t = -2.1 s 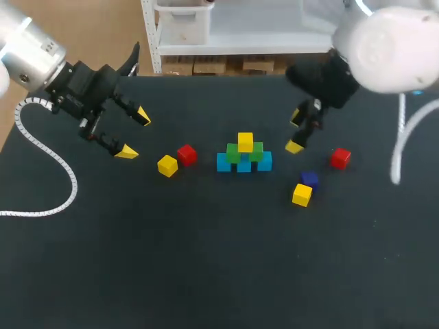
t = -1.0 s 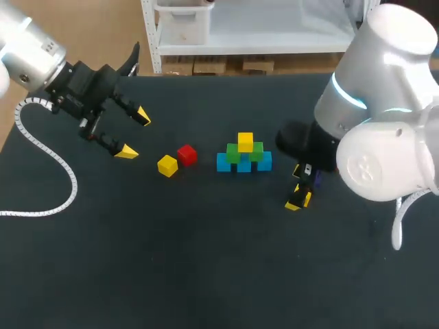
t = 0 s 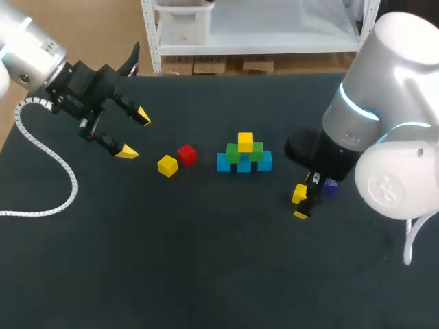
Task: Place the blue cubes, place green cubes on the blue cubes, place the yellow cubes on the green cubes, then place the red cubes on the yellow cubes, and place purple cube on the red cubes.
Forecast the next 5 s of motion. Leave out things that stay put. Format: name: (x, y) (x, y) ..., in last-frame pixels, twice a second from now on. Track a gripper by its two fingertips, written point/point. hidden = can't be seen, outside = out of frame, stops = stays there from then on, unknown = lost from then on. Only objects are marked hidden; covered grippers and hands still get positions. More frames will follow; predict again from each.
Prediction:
yellow cube: (301, 195) (301, 195) (302, 189) (304, 155) (285, 144) (270, 142) (265, 141) (264, 141) stops
robot's right gripper: (301, 215)/(310, 185) (304, 205)/(309, 190) (304, 199)/(307, 188) (311, 161)/(309, 150) (288, 151)/(286, 140) (272, 148)/(270, 138) (269, 146)/(268, 136) (268, 148)/(267, 138) (265, 149)/(264, 139) stops

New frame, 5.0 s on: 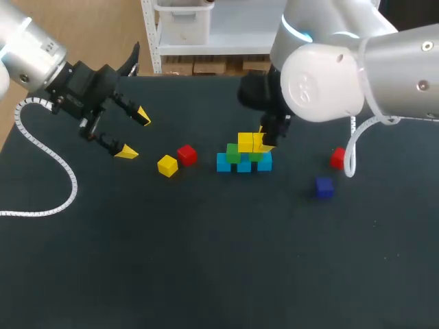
robot's left gripper: (147, 123)/(135, 154) (147, 123)/(135, 154) (147, 123)/(135, 154) (147, 123)/(135, 154) (147, 123)/(135, 154) (147, 123)/(135, 154) (173, 133)/(151, 163) (181, 142)/(154, 165) (178, 149)/(152, 173) (174, 158)/(151, 182) (170, 161)/(155, 177)
robot's right gripper: (265, 149)/(264, 139) (264, 149)/(263, 138) (264, 160)/(261, 134) (297, 138)/(293, 112) (337, 141)/(333, 112) (362, 141)/(356, 113) stops

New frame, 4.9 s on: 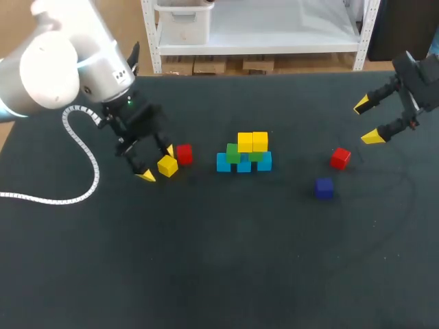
yellow cube: (167, 166) (167, 166) (167, 166) (170, 161) (176, 152) (193, 141) (206, 136) (219, 135) (224, 137) (226, 139) (226, 141)
robot's left gripper: (171, 160)/(153, 180) (177, 153)/(154, 178) (176, 154)/(158, 176) (172, 160)/(165, 169) (176, 146)/(173, 155) (192, 135)/(191, 146) (205, 129)/(204, 139) (218, 129)/(218, 139) (224, 131)/(224, 140) (224, 134)/(224, 143) (225, 135)/(225, 144)

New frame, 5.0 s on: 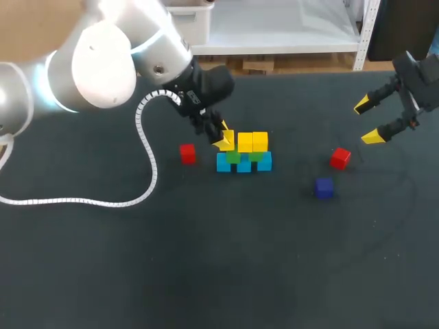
robot's left gripper: (225, 135)/(225, 144) (227, 135)/(227, 145) (228, 135)/(228, 145) (228, 136)/(228, 146) (228, 136)/(228, 147) (227, 129)/(227, 153) (203, 135)/(203, 152) (206, 143)/(206, 143) (211, 143)/(211, 143) (214, 143)/(214, 143) (217, 144)/(217, 144)

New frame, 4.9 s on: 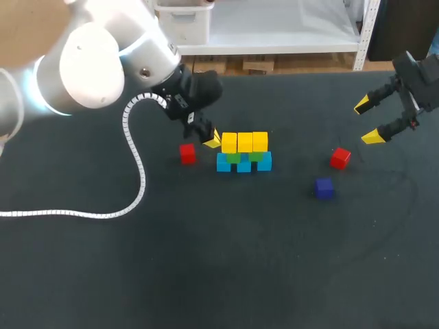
red cube: (188, 154) (188, 154) (188, 154) (188, 154) (188, 154) (188, 154) (188, 154) (188, 151) (195, 138) (203, 123) (230, 122)
robot's left gripper: (217, 144)/(217, 144) (217, 144)/(217, 144) (218, 144)/(218, 144) (211, 140)/(211, 142) (182, 128)/(183, 151) (181, 136)/(184, 163) (181, 139)/(184, 166) (184, 147)/(185, 156) (189, 134)/(190, 143) (200, 117)/(200, 127) (228, 117)/(227, 127)

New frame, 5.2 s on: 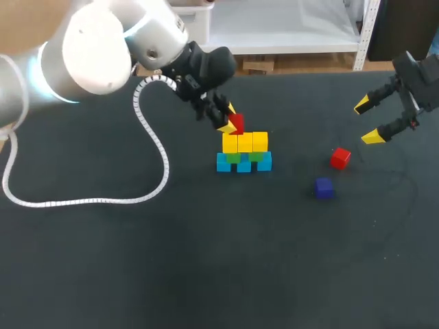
robot's left gripper: (233, 119)/(232, 129) (234, 123)/(233, 133) (234, 126)/(234, 136) (234, 126)/(234, 136) (233, 126)/(232, 136) (234, 126)/(233, 136) (234, 127)/(233, 136) (234, 127)/(234, 136) (234, 125)/(233, 137) (233, 113)/(230, 141) (203, 97)/(198, 127)

